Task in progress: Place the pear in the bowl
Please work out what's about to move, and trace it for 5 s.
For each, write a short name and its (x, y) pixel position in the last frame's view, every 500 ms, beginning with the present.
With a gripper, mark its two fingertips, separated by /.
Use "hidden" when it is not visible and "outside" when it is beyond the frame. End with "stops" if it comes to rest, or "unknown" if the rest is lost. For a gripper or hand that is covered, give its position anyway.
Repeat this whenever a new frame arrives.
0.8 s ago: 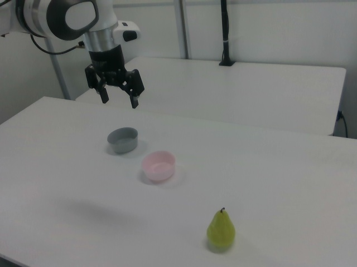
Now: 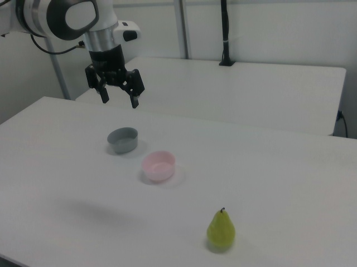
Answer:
green pear: (221, 231) (221, 231) (221, 231) (221, 231) (221, 231) (221, 231) (222, 230) (223, 229) (219, 212) (207, 172) (184, 136)
gripper: (135, 106)/(108, 102) (145, 111)/(114, 110) (170, 122)/(134, 124) (202, 161)/(166, 164) (229, 193)/(193, 195) (243, 212)/(208, 214) (240, 223)/(210, 224) (234, 226)/(214, 226) (231, 216)/(212, 217) (220, 170)/(200, 171) (194, 130)/(175, 130)

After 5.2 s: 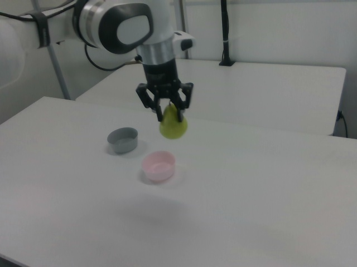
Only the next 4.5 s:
green pear: (173, 123) (167, 131) (160, 139) (157, 148) (157, 156) (158, 161) stops
gripper: (179, 119)/(161, 119) (156, 116)/(140, 115) (158, 133)/(144, 132) (164, 151)/(150, 149) (164, 158)/(151, 156) (165, 159)/(147, 156) (165, 142)/(142, 138) (152, 118)/(127, 113) (131, 107)/(107, 100) (135, 105)/(110, 99)

